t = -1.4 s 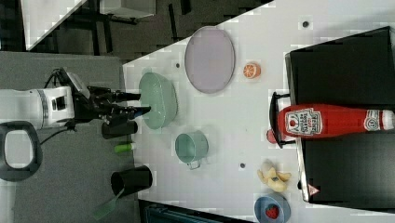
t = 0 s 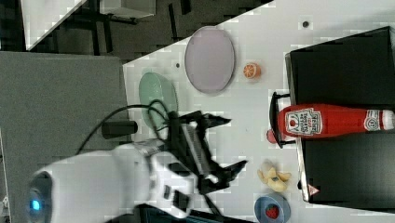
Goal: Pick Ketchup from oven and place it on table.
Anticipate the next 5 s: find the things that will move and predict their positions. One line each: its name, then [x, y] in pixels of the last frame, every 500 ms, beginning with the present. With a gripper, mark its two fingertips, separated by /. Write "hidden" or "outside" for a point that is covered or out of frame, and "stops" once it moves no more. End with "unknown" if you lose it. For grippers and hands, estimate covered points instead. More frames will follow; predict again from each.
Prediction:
red ketchup bottle: [333, 120] [333, 120] [336, 121] [341, 121] [333, 119] [264, 102] [194, 85] [183, 88] [211, 104] [239, 115] [243, 115]
black robot gripper: [231, 120]/[248, 161] [279, 103]/[289, 146] [304, 97]/[310, 140] [312, 102]/[315, 140] [308, 104]/[310, 139] [240, 95]/[253, 125] [172, 86]/[195, 112] [163, 91]/[188, 114] [194, 106]/[214, 125] [223, 118]/[239, 134] [190, 105]/[207, 123]

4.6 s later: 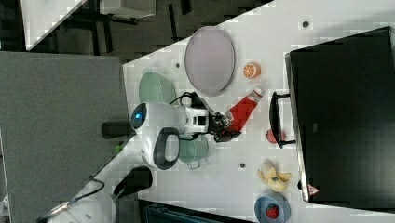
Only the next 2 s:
black robot gripper: [225, 117]/[241, 133] [185, 104]/[203, 121] [144, 90]/[164, 109] [110, 86]/[128, 108] [99, 98]/[109, 128]

